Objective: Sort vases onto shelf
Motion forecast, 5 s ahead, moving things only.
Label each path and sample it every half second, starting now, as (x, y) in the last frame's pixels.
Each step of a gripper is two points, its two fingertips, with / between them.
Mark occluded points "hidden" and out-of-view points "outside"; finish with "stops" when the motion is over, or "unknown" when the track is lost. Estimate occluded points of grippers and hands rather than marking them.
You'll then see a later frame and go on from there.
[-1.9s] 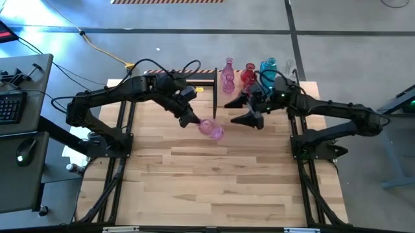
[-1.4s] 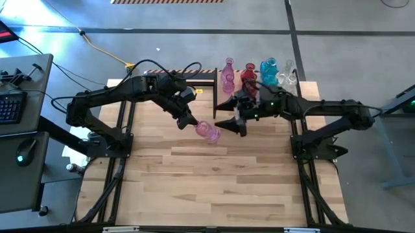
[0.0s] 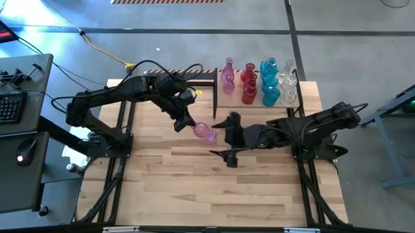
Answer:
pink glass vase: (204, 132) (205, 132) (207, 130) (210, 129) (211, 129) (213, 129) (220, 122) (234, 114) (251, 109) (268, 103) (280, 103)
robot's left gripper: (195, 125)/(195, 125) (195, 124)/(195, 125) (199, 123)/(199, 124) (202, 122)/(202, 123) (202, 121)/(203, 122) (203, 119)/(203, 120) (199, 110)/(200, 111) stops
robot's right gripper: (210, 149)/(213, 127) (202, 140)/(207, 121) (201, 137)/(206, 118) (203, 138)/(207, 121) (204, 135)/(207, 124) (205, 136)/(208, 125) (211, 132)/(215, 121) (228, 116)/(232, 103) (252, 105)/(256, 93) (261, 106)/(266, 93) (275, 103)/(279, 91)

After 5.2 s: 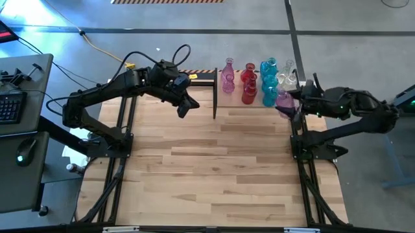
pink glass vase: (285, 104) (281, 109) (274, 115) (267, 117) (254, 120) (246, 119) (236, 117) (231, 114) (230, 108) (230, 103) (229, 98)
robot's right gripper: (276, 106)/(281, 94) (274, 111)/(277, 101) (268, 116)/(270, 106) (261, 118)/(263, 108) (248, 121)/(250, 111) (239, 119)/(243, 109) (232, 116)/(238, 108) (221, 113)/(229, 105) (219, 106)/(229, 100) (221, 99)/(232, 95) (221, 95)/(231, 91)

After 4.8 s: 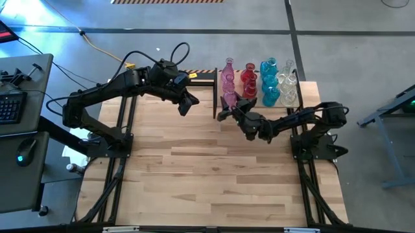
robot's right gripper: (222, 96)/(232, 92) (221, 93)/(231, 89) (221, 91)/(231, 87) (221, 91)/(232, 87) (220, 90)/(233, 86) (221, 89)/(234, 85) (220, 86)/(234, 80) (229, 76)/(246, 70) (252, 67)/(270, 61) (261, 68)/(277, 63) (250, 85)/(261, 76)

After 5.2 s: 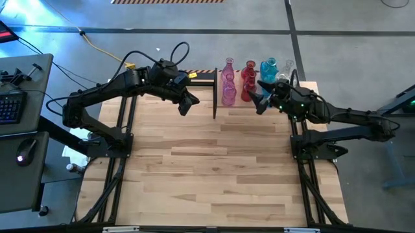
robot's right gripper: (248, 89)/(257, 81) (247, 93)/(251, 82) (254, 77)/(264, 66) (249, 78)/(260, 73) (245, 83)/(256, 79) (245, 85)/(255, 80) (248, 86)/(256, 82) (248, 85)/(255, 82) (249, 85)/(254, 83) stops

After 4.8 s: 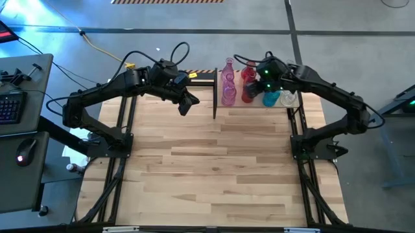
robot's right gripper: (251, 86)/(255, 84) (252, 86)/(256, 84) (251, 87)/(256, 85) (252, 87)/(256, 85) (253, 86)/(257, 84) (261, 85)/(265, 83) (278, 94)/(282, 92) (280, 101)/(284, 99) (275, 105)/(279, 103) (271, 103)/(275, 101) (271, 101)/(275, 99)

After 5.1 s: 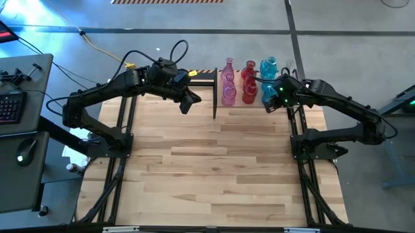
robot's left gripper: (201, 99)/(201, 100) (201, 99)/(201, 100) (200, 96)/(201, 97) (187, 89)/(187, 90) (146, 77)/(147, 78) (139, 89)/(139, 90) (150, 99)/(150, 100) (161, 112)/(161, 113) (165, 118)/(165, 119) stops
robot's right gripper: (271, 101)/(276, 99) (272, 100)/(276, 98) (273, 92)/(277, 90) (280, 82)/(284, 80) (302, 82)/(305, 80) (307, 89)/(310, 87) (296, 100)/(298, 97) (280, 107)/(281, 104) (274, 111)/(274, 108) (264, 114)/(265, 112) (263, 112)/(265, 109)

